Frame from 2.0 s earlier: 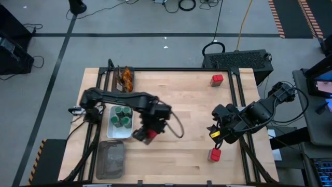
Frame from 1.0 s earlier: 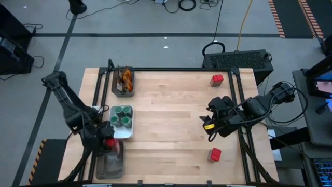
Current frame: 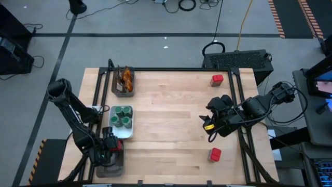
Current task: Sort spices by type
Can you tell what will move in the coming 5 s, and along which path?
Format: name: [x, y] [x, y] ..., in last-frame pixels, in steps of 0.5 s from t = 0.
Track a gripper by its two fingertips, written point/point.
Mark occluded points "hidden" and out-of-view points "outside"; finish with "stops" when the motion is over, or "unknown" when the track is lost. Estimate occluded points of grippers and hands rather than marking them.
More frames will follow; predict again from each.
red-lidded spice jar: [214, 155] [214, 155] [214, 155] [214, 155] [214, 155] [211, 154] [202, 154] [192, 156] [183, 157] stops
robot's left gripper: [117, 141]/[116, 151] [114, 143]/[113, 154] [121, 132]/[120, 144] [155, 119]/[154, 131] [173, 122]/[171, 133] [177, 122]/[175, 133] [173, 122]/[172, 133] [170, 127]/[168, 138] [174, 136]/[171, 147] [187, 146]/[185, 158] [191, 151]/[188, 162]
robot's right gripper: [200, 116]/[206, 108] [201, 116]/[206, 108] [201, 116]/[206, 108] [214, 137]/[221, 130] [231, 161]/[231, 160] [220, 156]/[220, 156] [201, 153]/[201, 153] [182, 150]/[182, 150] [186, 139]/[186, 139] [197, 146]/[197, 146] [211, 157]/[211, 157]

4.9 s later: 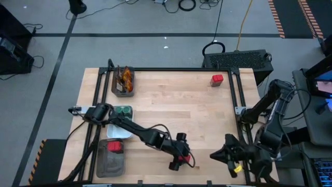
red-lidded spice jar: [184, 158] [183, 158] [183, 158] [187, 159] hidden hidden hidden hidden [117, 156] stops
robot's left gripper: [190, 151]/[187, 162] [189, 152]/[185, 164] [186, 153]/[183, 164] [186, 154]/[185, 163] [181, 159]/[178, 169] [141, 150]/[140, 161] [122, 157]/[121, 168] [116, 156]/[115, 165] [119, 153]/[119, 162] [119, 152]/[118, 161] [115, 153]/[114, 165]
robot's right gripper: [210, 156]/[210, 156] [211, 160]/[211, 160] [210, 161]/[210, 161] [210, 161]/[210, 161] [210, 161]/[210, 161] [208, 157]/[208, 157] [203, 151]/[203, 151] [201, 150]/[201, 150] stops

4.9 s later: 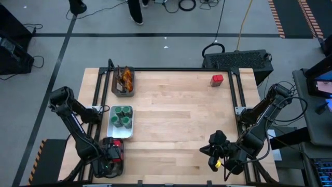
red-lidded spice jar: [217, 81] [217, 81] [217, 81] [217, 81] [217, 81] [217, 81] [217, 83] [217, 88] [218, 93] [218, 96] [214, 97]
robot's left gripper: [116, 152]/[115, 164] [117, 149]/[117, 161] [145, 139]/[145, 153] [157, 122]/[155, 133] [157, 119]/[155, 129] [161, 125]/[158, 136] [161, 122]/[160, 133] [162, 121]/[161, 131] [161, 125]/[160, 136] [160, 130]/[158, 141] [160, 128]/[159, 139]
robot's right gripper: [200, 150]/[200, 150] [200, 150]/[200, 150] [209, 127]/[209, 127] [222, 91]/[222, 91] [217, 75]/[217, 75] [221, 67]/[221, 67] [221, 72]/[221, 72] [214, 83]/[214, 83] [206, 91]/[206, 91] [229, 82]/[229, 82] [228, 94]/[228, 94]

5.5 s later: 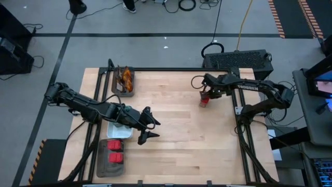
red-lidded spice jar: [204, 101] [190, 108] [177, 116] [171, 118] [172, 118] [171, 118] [171, 118] [170, 118] [170, 118] hidden hidden
robot's left gripper: [161, 125]/[160, 136] [161, 125]/[160, 136] [162, 121]/[161, 132] [163, 108]/[167, 116] [167, 110]/[173, 117] [169, 110]/[175, 117] [171, 109]/[178, 116] [170, 111]/[176, 117] [169, 112]/[175, 119] stops
robot's right gripper: [212, 97]/[212, 97] [194, 105]/[194, 105] [180, 117]/[180, 117] [176, 122]/[176, 122] [197, 108]/[197, 108] [201, 107]/[201, 107] [202, 105]/[202, 105] stops

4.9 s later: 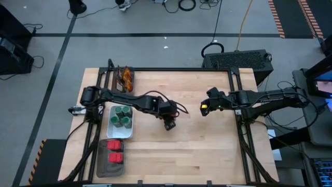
red-lidded spice jar: hidden hidden [142, 126] [121, 149] [109, 164] [111, 168] [114, 168] stops
robot's left gripper: [170, 113]/[173, 119] [161, 109]/[163, 116] [145, 122]/[145, 130] [117, 146]/[115, 156] [109, 167]/[107, 177] [114, 168]/[112, 179] [114, 165]/[112, 175] [114, 164]/[113, 174] [114, 164]/[113, 174] [112, 167]/[110, 179] [126, 139]/[125, 151]
robot's right gripper: [201, 103]/[201, 103] [200, 103]/[200, 103] [198, 102]/[198, 102] [190, 102]/[190, 102] [182, 105]/[182, 105] [181, 106]/[181, 106] stops

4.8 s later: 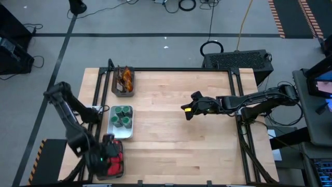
robot's left gripper: [116, 155]/[114, 167] [143, 122]/[143, 134] [157, 90]/[158, 101] [138, 73]/[140, 83] [116, 72]/[119, 80] [118, 84]/[121, 90] [123, 90]/[125, 94] [123, 91]/[125, 95] [129, 96]/[130, 100] stops
robot's right gripper: [181, 107]/[181, 107] [179, 108]/[179, 108] [182, 96]/[182, 96] [202, 81]/[202, 81] [209, 81]/[209, 81] [207, 91]/[207, 91] [207, 96]/[207, 96] [207, 101]/[207, 101] [206, 103]/[206, 103] stops

